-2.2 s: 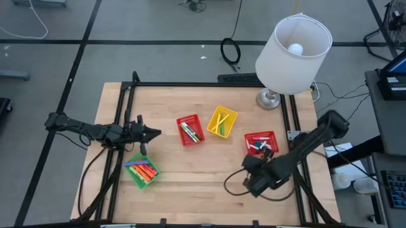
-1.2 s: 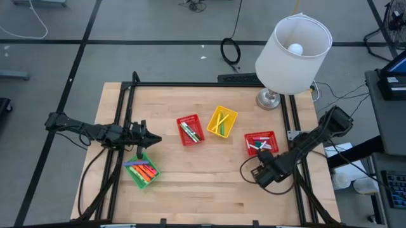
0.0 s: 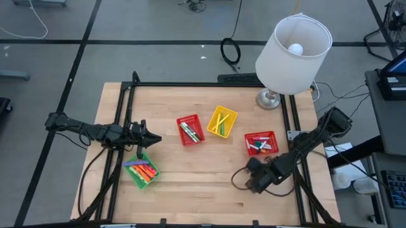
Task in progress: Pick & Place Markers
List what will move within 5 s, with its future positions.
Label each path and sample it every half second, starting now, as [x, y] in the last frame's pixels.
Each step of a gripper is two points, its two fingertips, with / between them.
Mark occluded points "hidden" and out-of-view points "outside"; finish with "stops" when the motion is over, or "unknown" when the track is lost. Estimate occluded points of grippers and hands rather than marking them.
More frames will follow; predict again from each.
robot's left gripper: [162, 138]/[162, 139] [162, 137]/[162, 139] [162, 136]/[162, 137] [161, 133]/[162, 134] [160, 128]/[160, 129] [156, 121]/[156, 121] [156, 119]/[156, 119] [155, 125]/[155, 125] [159, 131]/[159, 131] stops
robot's right gripper: [254, 175]/[255, 175] [236, 173]/[236, 172] [256, 144]/[256, 144] [265, 144]/[266, 142] [251, 148]/[251, 143] [253, 141]/[253, 140] [255, 137]/[255, 137] [261, 138]/[261, 138] [257, 137]/[257, 137] stops

